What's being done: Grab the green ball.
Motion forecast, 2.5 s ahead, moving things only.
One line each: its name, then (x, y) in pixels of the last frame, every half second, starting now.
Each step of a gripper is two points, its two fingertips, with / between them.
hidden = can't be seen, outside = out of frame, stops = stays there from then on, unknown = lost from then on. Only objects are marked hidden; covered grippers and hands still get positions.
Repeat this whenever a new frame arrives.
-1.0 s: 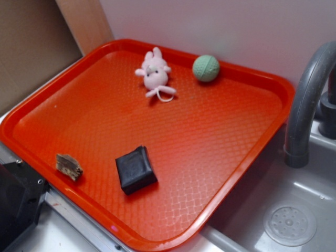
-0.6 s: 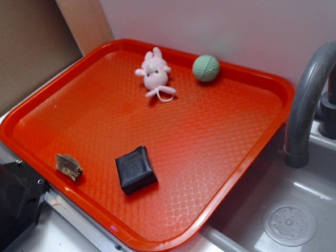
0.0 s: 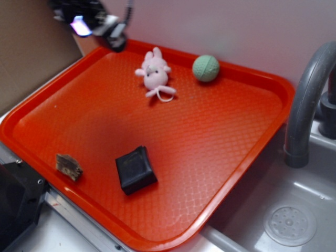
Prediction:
green ball: (206, 68) (206, 68) (205, 69) (168, 54) (107, 30) (58, 11)
black robot gripper: (80, 36)/(113, 49) (147, 54)/(182, 73) (177, 67)/(209, 81) (152, 55)/(181, 67) (93, 29)/(118, 39) (46, 7)/(67, 17)

